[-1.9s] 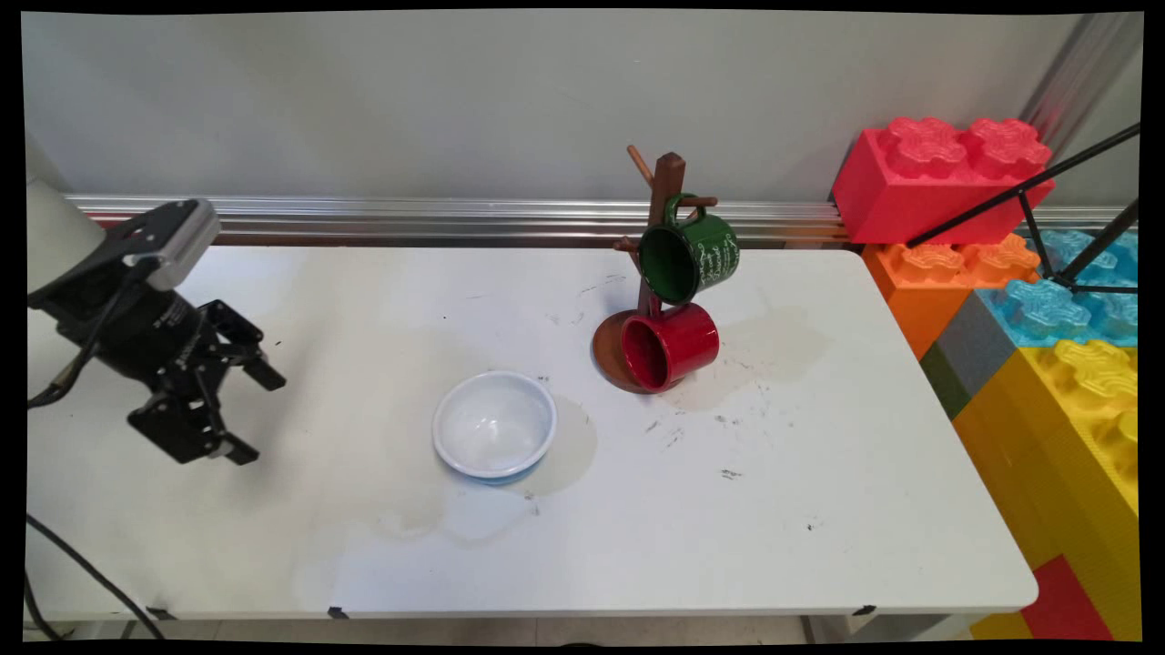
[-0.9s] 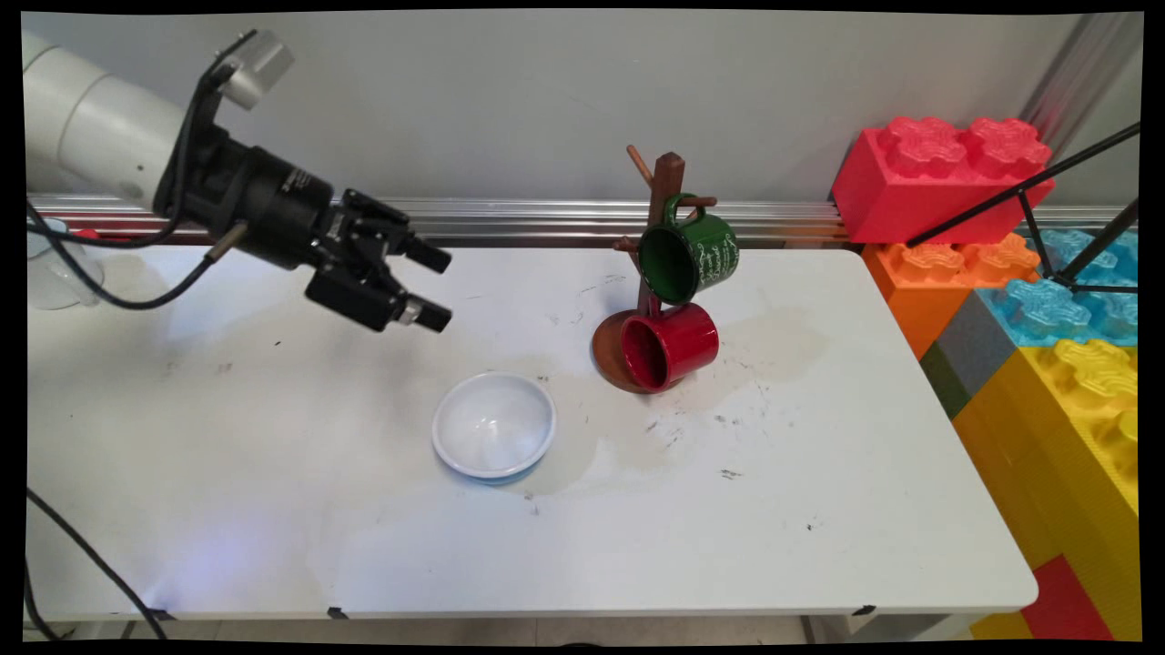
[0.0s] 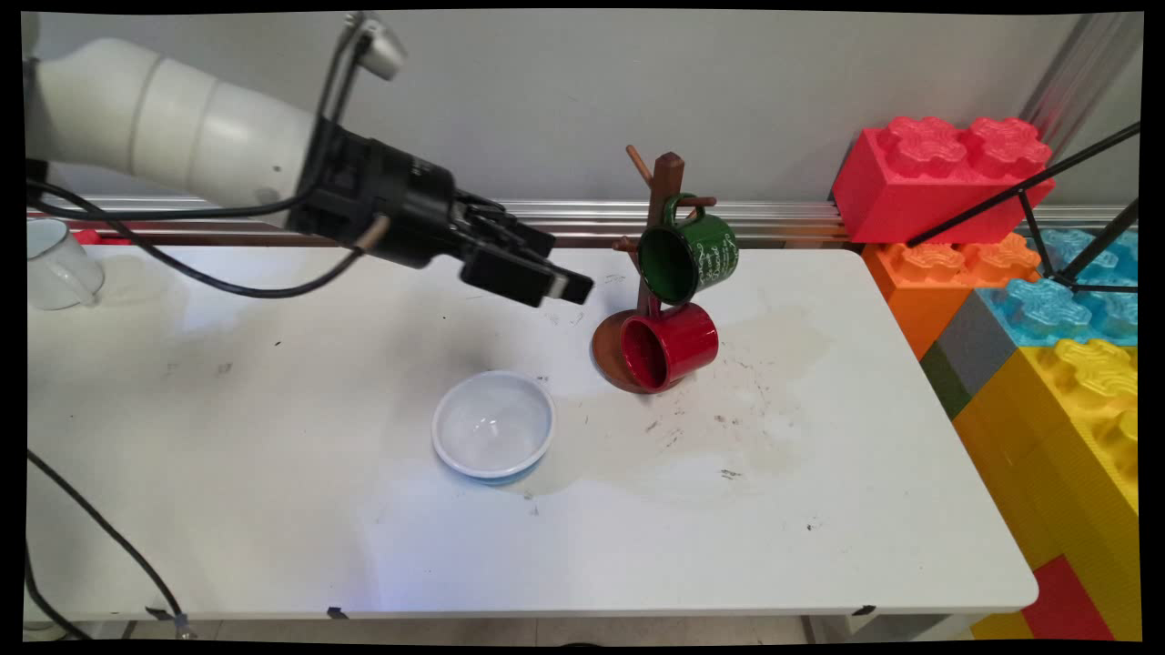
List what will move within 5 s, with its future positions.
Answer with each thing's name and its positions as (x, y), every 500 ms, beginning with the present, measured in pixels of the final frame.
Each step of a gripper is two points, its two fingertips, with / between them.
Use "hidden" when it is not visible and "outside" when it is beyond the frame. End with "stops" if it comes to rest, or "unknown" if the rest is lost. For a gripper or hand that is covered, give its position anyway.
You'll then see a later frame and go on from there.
green mug with white lettering: (690, 255) (690, 255) (690, 255) (690, 255) (691, 256) (692, 257) (693, 256) (702, 255) (713, 253) (723, 252) (739, 258)
robot gripper: (590, 291)/(552, 244) (637, 297)/(596, 252) (685, 302)/(641, 260) (715, 302)/(671, 261) (739, 294)/(693, 253) (758, 286)/(710, 247) (758, 282)/(715, 247) (740, 271)/(729, 258) (747, 267)/(736, 255) (755, 263)/(744, 253) (770, 266)/(759, 257)

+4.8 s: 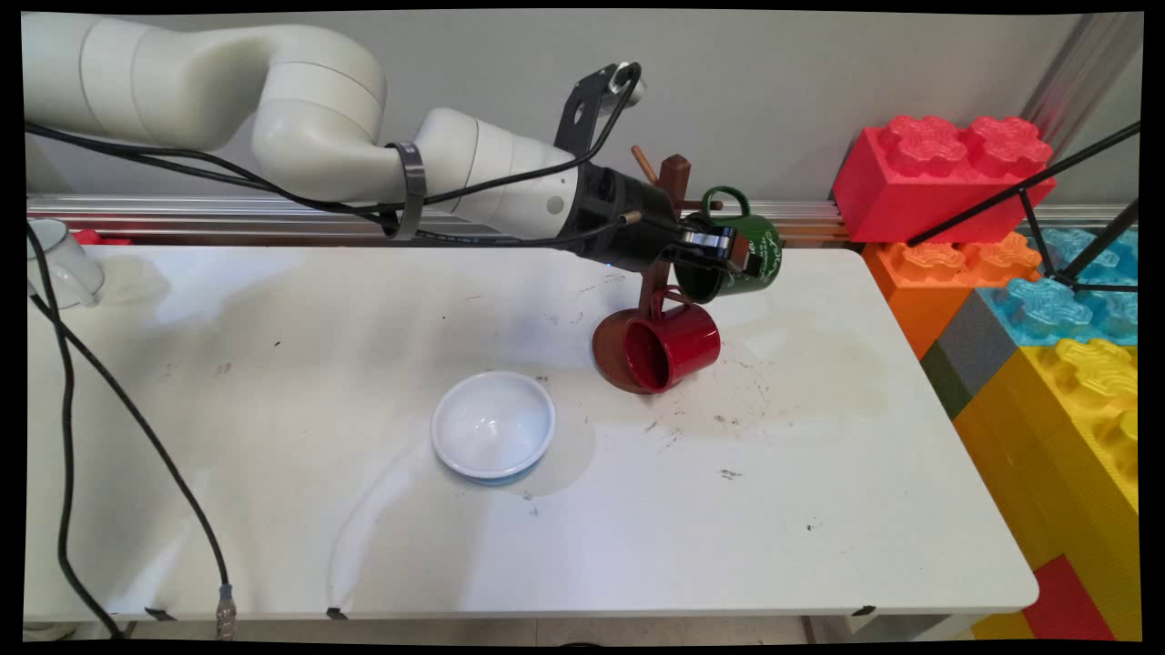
green mug with white lettering: (730, 251) (750, 264) (753, 276) (728, 297) (705, 312) (694, 325) (684, 345) (671, 374) (651, 406) (631, 437) (624, 455)
robot gripper: (759, 260)/(748, 251) (784, 271)/(773, 262) (785, 286)/(775, 276) (756, 316)/(748, 302) (727, 339)/(723, 324) (703, 358)/(704, 342) (678, 382)/(684, 366) (658, 414)/(665, 397) (635, 451)/(643, 432) (618, 488)/(624, 468) (619, 508)/(623, 489)

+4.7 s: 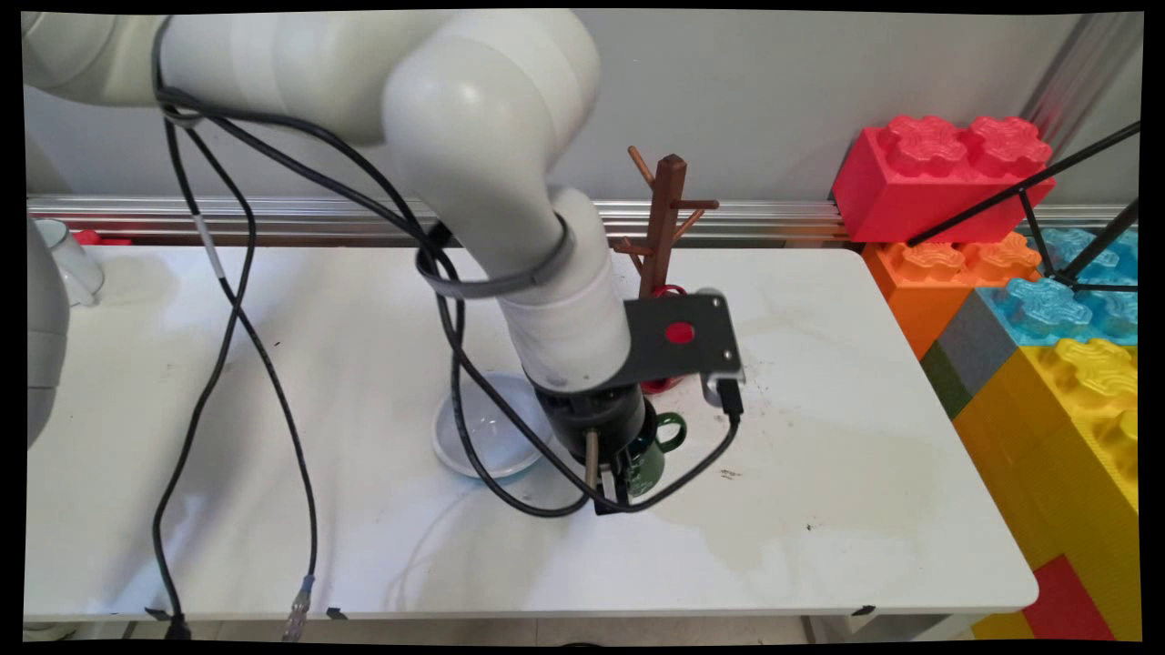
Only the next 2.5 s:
green mug with white lettering: (624, 449) (624, 460) (623, 471) stops
robot gripper: (613, 504)/(619, 484) (624, 512)/(626, 493) (635, 521)/(634, 502) (643, 530)/(636, 501) (651, 540)/(635, 492) (658, 550)/(634, 483)

